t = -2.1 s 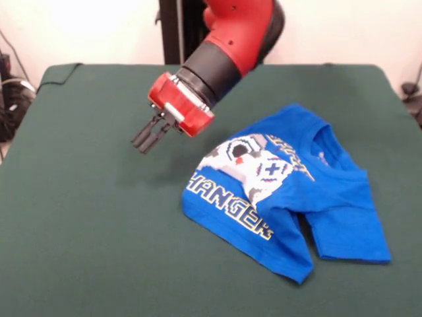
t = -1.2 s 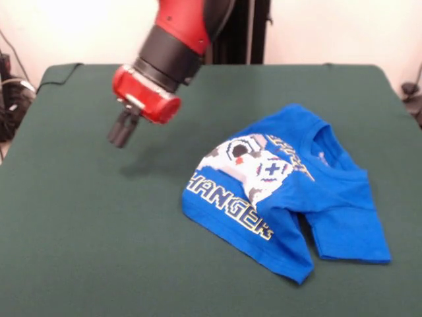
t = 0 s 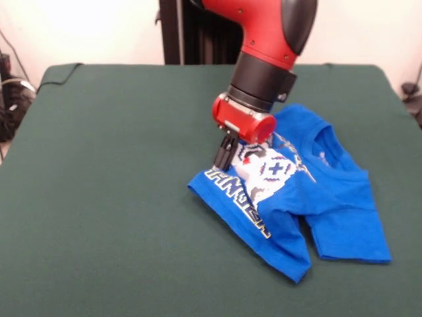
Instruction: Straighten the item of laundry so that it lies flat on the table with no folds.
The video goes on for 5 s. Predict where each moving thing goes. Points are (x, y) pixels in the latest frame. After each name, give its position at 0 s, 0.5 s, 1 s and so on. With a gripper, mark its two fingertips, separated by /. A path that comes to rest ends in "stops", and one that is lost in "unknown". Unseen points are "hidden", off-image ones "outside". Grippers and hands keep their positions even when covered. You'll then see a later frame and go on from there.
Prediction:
blue printed T-shirt: (293, 190) (297, 190) (297, 191) (288, 194) (263, 197) (234, 199) (225, 197) stops
gripper: (218, 166)/(218, 166) (228, 166)/(228, 166) (232, 168)/(232, 168) (211, 178)/(211, 178) (181, 188)/(181, 188) (141, 189)/(141, 189) (106, 175)/(106, 175) (99, 129)/(99, 129) (124, 98)/(124, 98) (176, 114)/(176, 114) (239, 139)/(239, 139)

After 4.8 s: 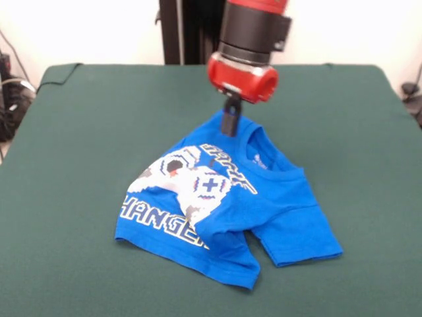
blue printed T-shirt: (225, 197) (225, 197) (225, 197) (223, 191) (222, 169) (224, 144) stops
gripper: (229, 134)/(229, 134) (266, 155)/(266, 155) (265, 162)/(265, 162) (263, 155)/(263, 155) (255, 108)/(255, 108) (231, 86)/(231, 86) (215, 79)/(215, 79) (217, 39)/(217, 39) (191, 33)/(191, 33) (160, 104)/(160, 104) (204, 174)/(204, 174)

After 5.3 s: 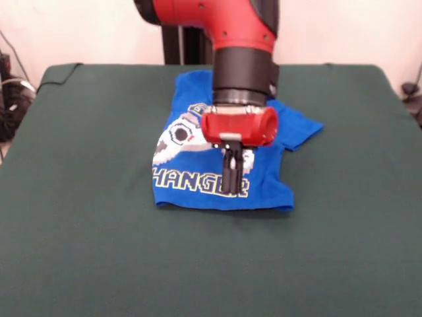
blue printed T-shirt: (224, 141) (224, 142) (224, 125) (223, 126) (223, 133) (216, 147) (206, 156) (203, 158) stops
gripper: (227, 189)/(227, 189) (248, 177)/(248, 177) (244, 137)/(244, 137) (242, 139)/(242, 139) (242, 141)/(242, 141) (220, 178)/(220, 178) (171, 198)/(171, 198) (154, 206)/(154, 206) (156, 206)/(156, 206) (168, 190)/(168, 190) (185, 144)/(185, 144)

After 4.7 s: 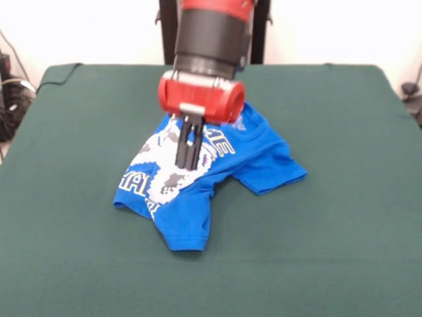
gripper: (187, 163)/(187, 163) (192, 134)/(192, 134) (232, 125)/(232, 125) (254, 137)/(254, 137) (268, 145)/(268, 145) (268, 146)/(268, 146) (279, 155)/(279, 155) (320, 156)/(320, 156) (352, 146)/(352, 146) (305, 134)/(305, 134) (236, 142)/(236, 142)

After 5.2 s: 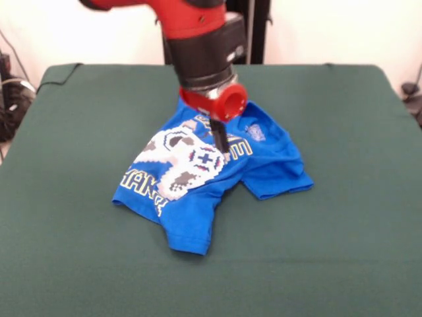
blue printed T-shirt: (208, 162) (210, 163) (210, 164) (210, 165) (215, 174) (234, 197) (257, 208) (266, 207) stops
gripper: (226, 148)/(226, 148) (223, 157)/(223, 157) (222, 158)/(222, 158) (223, 158)/(223, 158) (237, 169)/(237, 169) (267, 191)/(267, 191) (325, 203)/(325, 203) (261, 169)/(261, 169) (174, 125)/(174, 125) (146, 118)/(146, 118) (192, 110)/(192, 110)

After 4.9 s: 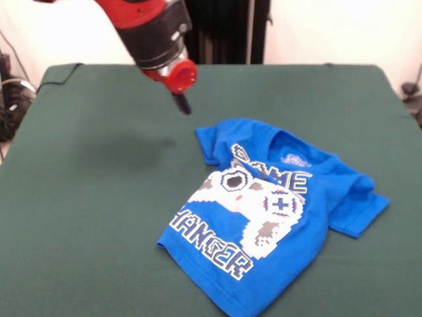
blue printed T-shirt: (266, 207) (266, 207) (267, 207) (268, 208) (267, 209) (266, 210) (241, 210) (199, 201) (172, 183) (165, 171) (167, 169)
gripper: (185, 111)/(185, 111) (220, 114)/(220, 114) (234, 146)/(234, 146) (239, 153)/(239, 153) (234, 158)/(234, 158) (230, 160)/(230, 160) (184, 164)/(184, 164) (109, 146)/(109, 146) (98, 120)/(98, 120) (117, 105)/(117, 105) (131, 101)/(131, 101)

